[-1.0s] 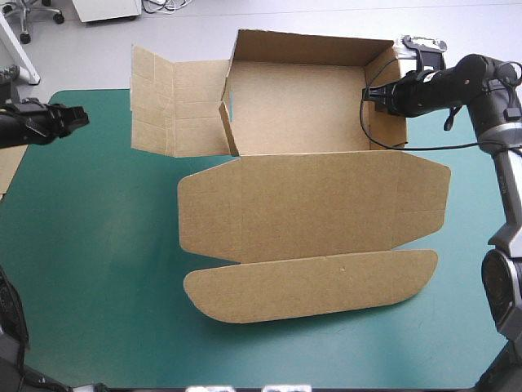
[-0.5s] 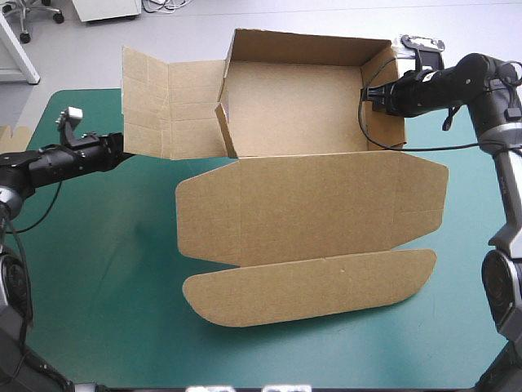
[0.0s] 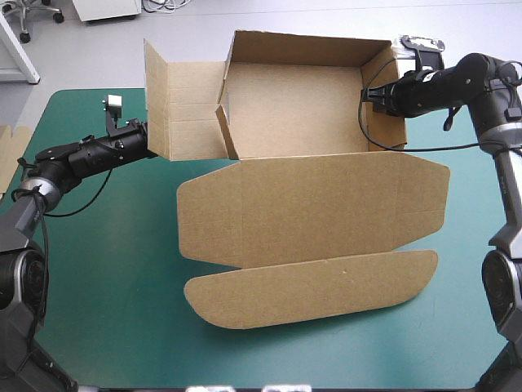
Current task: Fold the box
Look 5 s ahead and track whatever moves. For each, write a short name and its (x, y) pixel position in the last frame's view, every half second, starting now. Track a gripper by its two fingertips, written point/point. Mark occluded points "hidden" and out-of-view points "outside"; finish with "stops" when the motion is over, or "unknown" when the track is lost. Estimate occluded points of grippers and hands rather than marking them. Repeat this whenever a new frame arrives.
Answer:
brown cardboard box: (300, 177) (318, 178) (325, 178) (324, 180) (317, 185) (309, 195) (299, 208) (290, 217) (282, 220) (274, 220) (269, 226)
left gripper: (188, 131)/(189, 136) (225, 120)/(226, 124) (241, 109)/(242, 113) (244, 102)/(243, 106) (247, 109)/(240, 115) (243, 120)/(232, 124) (235, 133)/(220, 135) (230, 143)/(214, 143) (226, 149)/(212, 148) (221, 150)/(207, 149) (217, 154)/(204, 153)
right gripper: (366, 100)/(374, 104) (373, 100)/(381, 103) (376, 100)/(384, 103) (376, 101)/(383, 104) (373, 106)/(380, 108) (365, 114)/(373, 116) (355, 125)/(363, 126) (348, 135)/(356, 137) (343, 144)/(352, 146) (337, 148)/(345, 149) (332, 154)/(340, 155)

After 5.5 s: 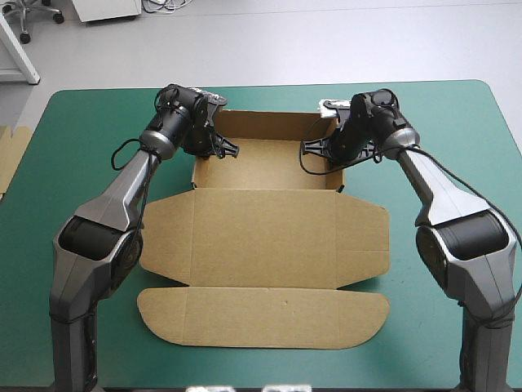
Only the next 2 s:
brown cardboard box: (264, 232) (264, 235) (264, 237) (269, 237) (275, 236)

